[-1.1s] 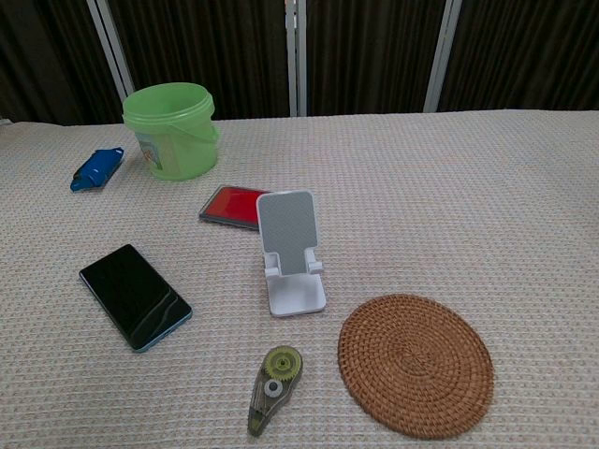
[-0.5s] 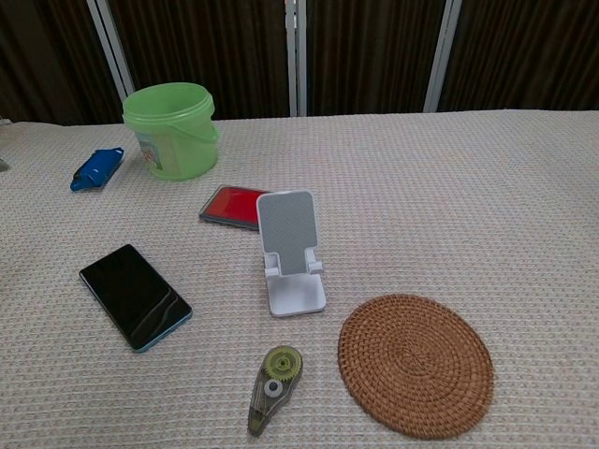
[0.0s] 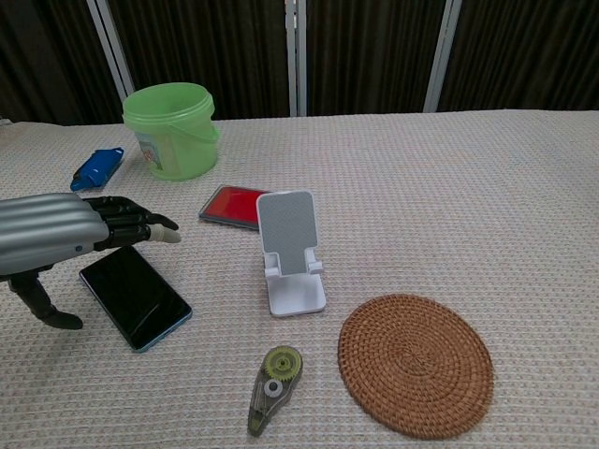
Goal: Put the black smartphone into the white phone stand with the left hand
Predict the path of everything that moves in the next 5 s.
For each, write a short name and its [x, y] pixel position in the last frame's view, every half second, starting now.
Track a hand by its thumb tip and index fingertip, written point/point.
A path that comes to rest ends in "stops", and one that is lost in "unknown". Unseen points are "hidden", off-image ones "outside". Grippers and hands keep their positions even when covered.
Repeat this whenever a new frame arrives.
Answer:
black smartphone: [136, 297] [136, 297] [133, 299] [124, 265] [166, 199] [238, 165] [276, 171] [286, 183] [291, 195] [296, 200] [296, 201]
silver five-fingered robot hand: [81, 325]/[179, 239] [94, 326]/[178, 267] [105, 328]/[172, 288] [101, 296]/[163, 253] [144, 227]/[210, 191] [209, 190]/[281, 171] [247, 201]/[317, 196] [256, 216]/[326, 214] [259, 228]/[331, 228] [263, 234]/[336, 234] [254, 232]/[363, 234]

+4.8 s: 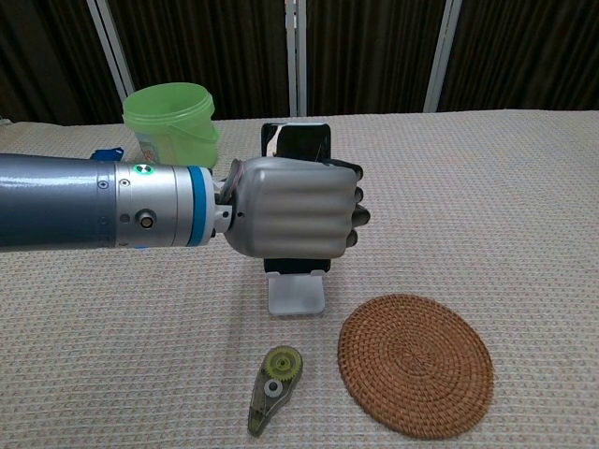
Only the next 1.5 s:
silver five-fingered robot hand: [262, 235]/[337, 235] [236, 210]/[377, 200] [201, 130]/[329, 68] outside

